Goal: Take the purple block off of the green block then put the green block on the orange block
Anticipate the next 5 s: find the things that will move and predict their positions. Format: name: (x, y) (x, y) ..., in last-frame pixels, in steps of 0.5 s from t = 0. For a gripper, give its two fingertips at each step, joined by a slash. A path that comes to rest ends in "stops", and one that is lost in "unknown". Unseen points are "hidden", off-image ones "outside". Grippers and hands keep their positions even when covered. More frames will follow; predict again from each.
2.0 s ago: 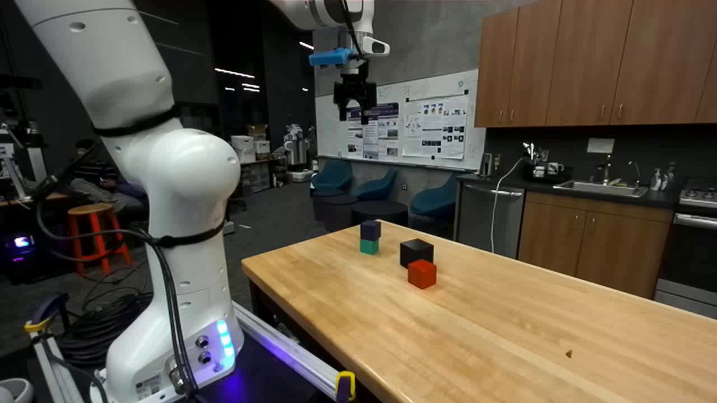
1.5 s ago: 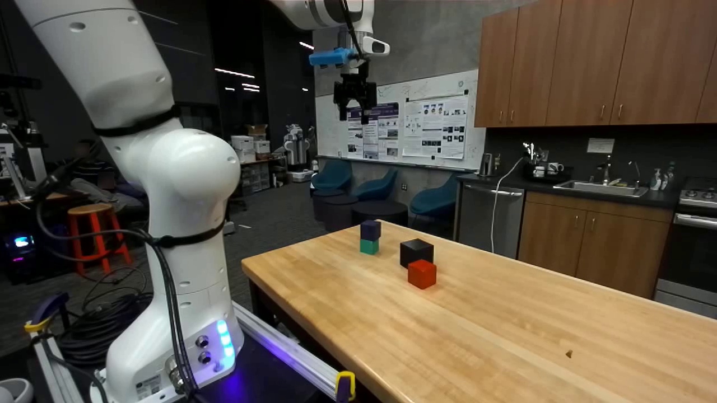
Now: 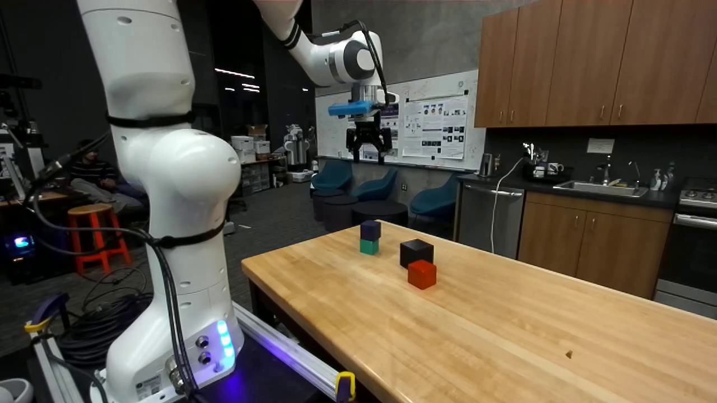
gripper: (381, 166)/(358, 165) (380, 188)/(357, 185) (376, 203)/(353, 200) (375, 212)/(352, 209) (376, 221)/(353, 217) (378, 230)/(354, 226) (375, 236)/(358, 233) (373, 231)/(359, 229) (371, 225)/(357, 223) (376, 223)/(363, 221) (384, 232)/(371, 231)

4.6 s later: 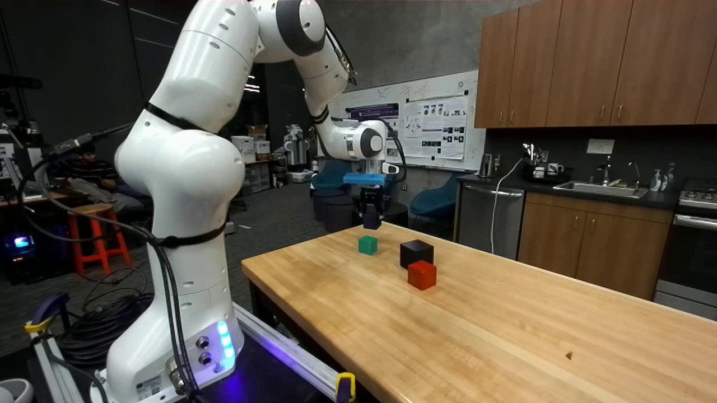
purple block: (372, 221) (378, 227) (383, 234) stops
green block: (369, 245) (369, 245) (369, 245) (369, 245) (369, 245) (369, 245) (369, 245) (368, 245) (367, 243) (371, 237) (387, 229)
gripper: (378, 225)/(365, 223) (385, 233)/(372, 232) (395, 226)/(376, 224) (400, 219)/(377, 216) (385, 227)/(361, 223) (374, 236)/(350, 231) (370, 240)/(347, 235) (371, 244)/(347, 238) (369, 247)/(352, 242) (373, 237)/(361, 234) (389, 219)/(377, 216)

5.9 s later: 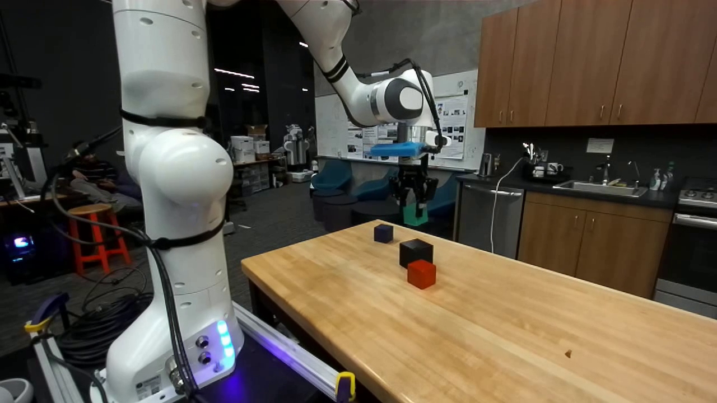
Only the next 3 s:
green block: (416, 215) (417, 225) (420, 241) (422, 251) stops
gripper: (418, 218)/(404, 216) (421, 230)/(405, 227) (424, 245)/(408, 241) (427, 254)/(410, 250) (428, 259)/(411, 254) (435, 256)/(410, 250) (440, 234)/(409, 228)

